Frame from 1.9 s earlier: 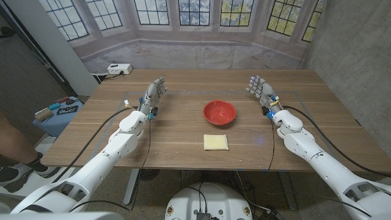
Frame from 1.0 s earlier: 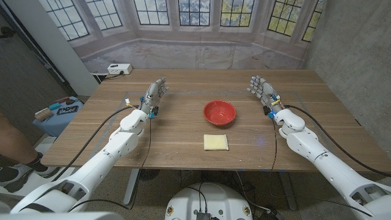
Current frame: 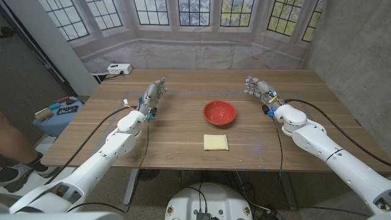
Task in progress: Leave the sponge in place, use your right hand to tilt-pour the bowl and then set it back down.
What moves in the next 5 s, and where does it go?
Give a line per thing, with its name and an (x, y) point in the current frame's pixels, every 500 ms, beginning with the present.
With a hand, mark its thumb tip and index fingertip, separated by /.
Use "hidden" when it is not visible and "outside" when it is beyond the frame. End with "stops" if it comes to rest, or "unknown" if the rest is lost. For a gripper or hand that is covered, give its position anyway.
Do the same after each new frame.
right robot hand: (254, 82)/(247, 78) (252, 83)/(245, 79) (251, 84)/(242, 81) (250, 85)/(240, 84) (248, 87)/(239, 88) (246, 88)/(238, 90) (243, 90)/(237, 93) (239, 92)/(235, 94) (235, 97)/(238, 100) (233, 103)/(238, 103) (232, 105)/(237, 105)

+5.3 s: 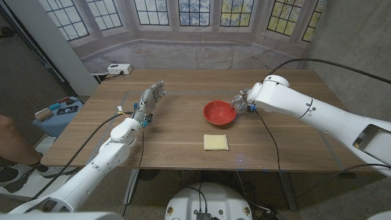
robot's right hand: (233, 106) (232, 109) (230, 110) (230, 113) (229, 113) (229, 113) (229, 115) (230, 112) (231, 111) (232, 109) (233, 108)

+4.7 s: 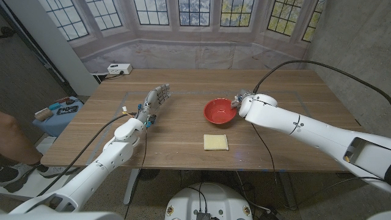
red bowl: (220, 111) (221, 108) (221, 106) (222, 103) (221, 100) (219, 95) (218, 92) (219, 91) (220, 91) (222, 91) (224, 92)
right robot hand: (232, 107)/(236, 108) (232, 104)/(237, 105) (233, 101)/(237, 101) (233, 98)/(238, 98) (233, 94)/(237, 94) (231, 89)/(236, 88) (230, 87)/(235, 84) (231, 86)/(235, 82) stops

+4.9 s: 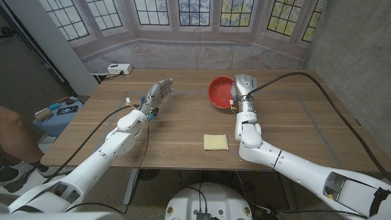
red bowl: (224, 92) (225, 92) (225, 90) (224, 88) (224, 87) (224, 87) (224, 89) (223, 91) (222, 93) (220, 97) (219, 100)
right robot hand: (233, 87)/(238, 82) (233, 87)/(238, 82) (233, 84)/(238, 79) (233, 81)/(237, 77) (233, 80)/(237, 76) (234, 81)/(238, 77) (235, 83)/(238, 79) (234, 86)/(238, 83) (233, 89)/(238, 87) (232, 92)/(236, 92) (231, 96)/(235, 96)

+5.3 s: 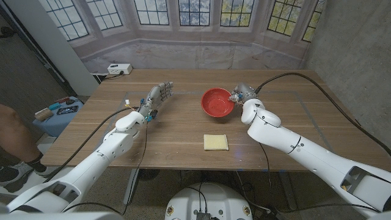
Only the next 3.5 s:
red bowl: (218, 103) (216, 106) (216, 109) (215, 110) (214, 112) stops
right robot hand: (229, 99)/(234, 100) (228, 103)/(233, 104) (227, 106)/(232, 107) (226, 108)/(232, 109) (225, 108)/(232, 110) (224, 107)/(231, 110) stops

